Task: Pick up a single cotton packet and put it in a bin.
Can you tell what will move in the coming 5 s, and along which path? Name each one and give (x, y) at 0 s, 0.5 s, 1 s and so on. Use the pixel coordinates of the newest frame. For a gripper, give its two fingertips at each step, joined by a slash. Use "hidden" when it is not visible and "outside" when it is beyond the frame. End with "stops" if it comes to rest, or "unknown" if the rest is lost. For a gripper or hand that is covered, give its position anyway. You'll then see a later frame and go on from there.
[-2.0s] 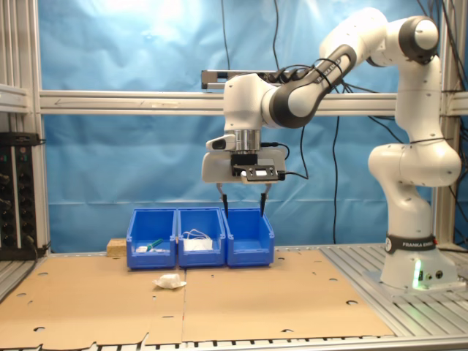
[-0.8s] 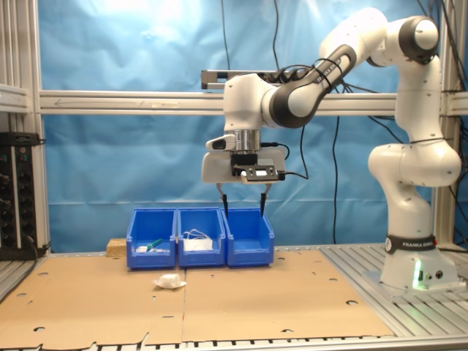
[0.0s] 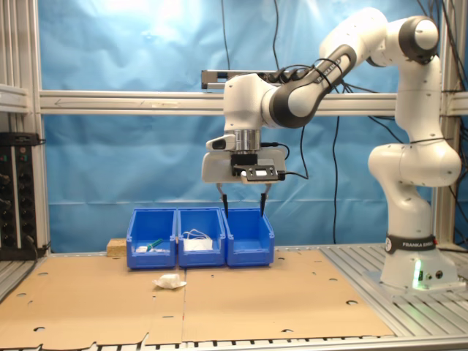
robot gripper: (227, 218)/(262, 217) (227, 218)/(262, 217) (227, 218)/(262, 217) (227, 218)/(262, 217) (227, 218)/(262, 217) (227, 218)/(262, 217) (227, 218)/(262, 217) (221, 212)/(256, 212) (196, 211)/(230, 212) (173, 211)/(207, 212) (160, 218)/(191, 218)

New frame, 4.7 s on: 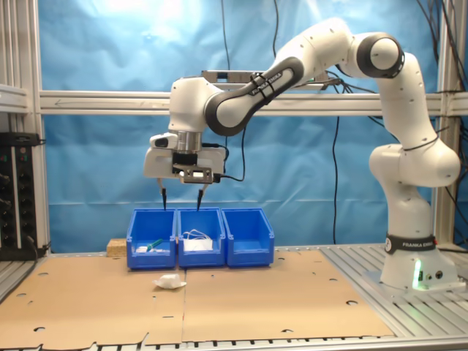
robot gripper: (165, 211)/(197, 211) (156, 224)/(188, 223) (153, 239)/(184, 237) (155, 256)/(185, 252) (156, 270)/(186, 265) (155, 280)/(184, 277) (153, 283)/(183, 280) (153, 284)/(183, 281) (153, 284)/(183, 281) (153, 284)/(183, 281) (157, 283)/(179, 281)

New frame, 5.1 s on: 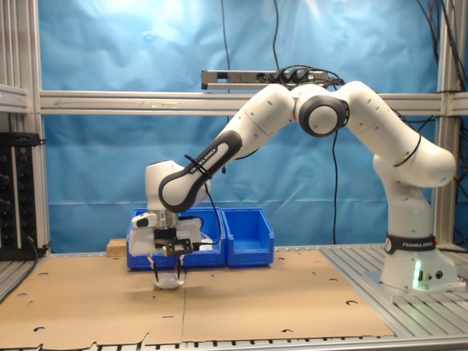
white cotton packet: (169, 282) (169, 282) (169, 282) (169, 282) (168, 280) (168, 265) (168, 231) (185, 207) (211, 194) (231, 191) (235, 192)
robot gripper: (158, 283)/(178, 281) (165, 282)/(170, 281) (165, 282)/(170, 281) (165, 282)/(170, 281) (164, 279)/(170, 278) (164, 263)/(170, 263) (166, 229)/(171, 228) (183, 204)/(188, 203) (209, 192)/(214, 191) (230, 190)/(235, 188) (235, 190)/(239, 189)

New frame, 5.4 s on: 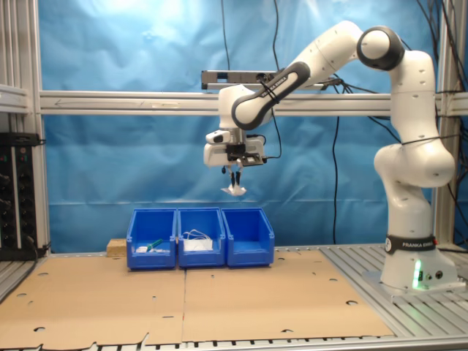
white cotton packet: (235, 190) (233, 189) (234, 189) (235, 189) (236, 194) (239, 214) (242, 235) (244, 247) stops
robot gripper: (233, 189)/(238, 188) (231, 188)/(235, 187) (232, 188)/(237, 187) (233, 188)/(238, 187) (233, 188)/(239, 187) (230, 189)/(242, 187) (227, 189)/(246, 187) stops

